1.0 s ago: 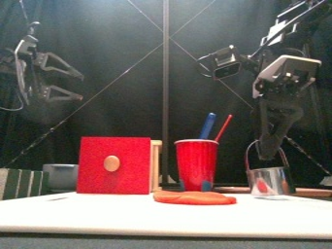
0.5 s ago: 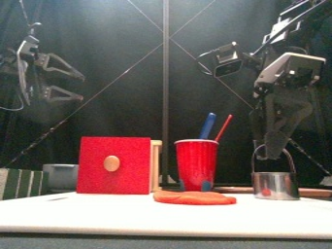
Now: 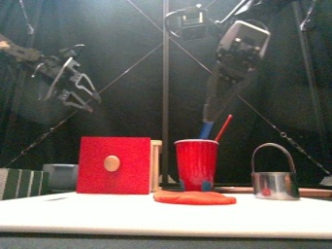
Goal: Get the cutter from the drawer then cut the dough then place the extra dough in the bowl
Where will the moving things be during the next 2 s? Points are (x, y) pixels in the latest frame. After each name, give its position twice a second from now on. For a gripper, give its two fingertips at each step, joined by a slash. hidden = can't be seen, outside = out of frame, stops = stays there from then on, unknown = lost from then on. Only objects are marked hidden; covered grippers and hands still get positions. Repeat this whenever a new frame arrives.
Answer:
left gripper: (100, 101)/(92, 111) (122, 112)/(119, 114) (133, 126)/(129, 128) (132, 139)/(128, 140) (131, 144)/(128, 145)
right gripper: (209, 122)/(205, 121) (154, 134)/(151, 132) (126, 147)/(123, 144) (97, 165)/(100, 162) (100, 170)/(105, 167)

